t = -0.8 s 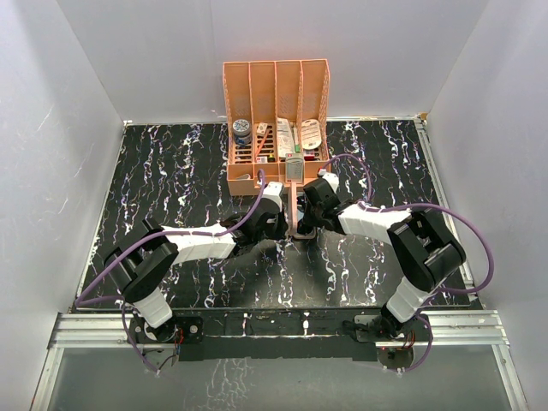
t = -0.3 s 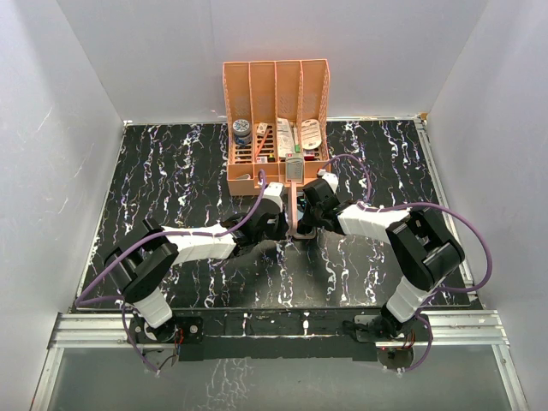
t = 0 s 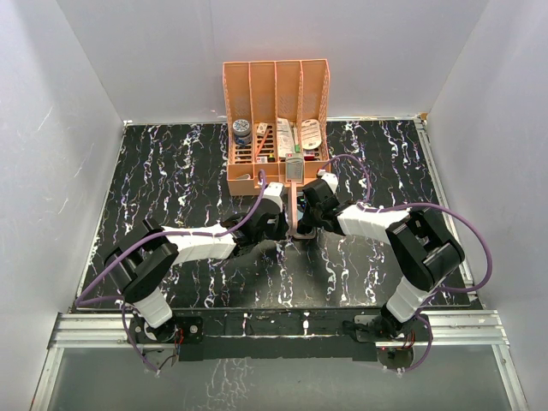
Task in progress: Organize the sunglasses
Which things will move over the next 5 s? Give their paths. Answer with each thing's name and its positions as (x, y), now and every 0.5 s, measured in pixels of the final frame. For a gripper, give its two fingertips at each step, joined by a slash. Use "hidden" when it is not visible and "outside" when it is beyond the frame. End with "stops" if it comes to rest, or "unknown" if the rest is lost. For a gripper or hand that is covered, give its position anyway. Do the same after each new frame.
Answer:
robot's left gripper: (287, 226)/(288, 227) (287, 226)/(288, 227) (285, 226)/(286, 226) (282, 219)/(284, 220) (281, 202)/(290, 203) (286, 212)/(291, 212) (285, 209)/(292, 209) (289, 208)/(295, 208) (298, 206)/(300, 206) (310, 217)/(311, 217) (303, 215)/(311, 216)
robot's right gripper: (304, 218)/(306, 218) (304, 218)/(309, 219) (306, 211)/(312, 212) (324, 218)/(325, 219) stops

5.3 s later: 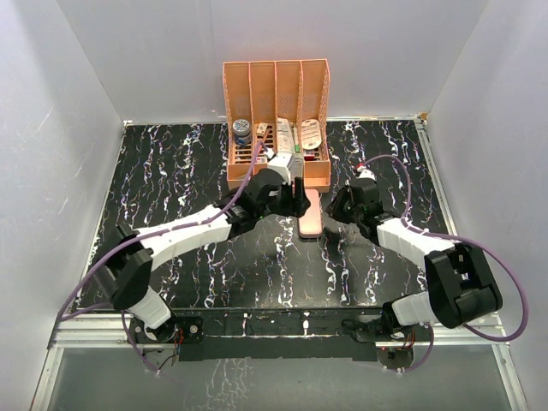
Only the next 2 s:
robot's left gripper: (292, 200)/(308, 203) (258, 212)/(286, 217) (246, 219)/(276, 223) stops
robot's right gripper: (327, 209)/(330, 210) (326, 205)/(338, 209) (321, 205)/(347, 211) stops

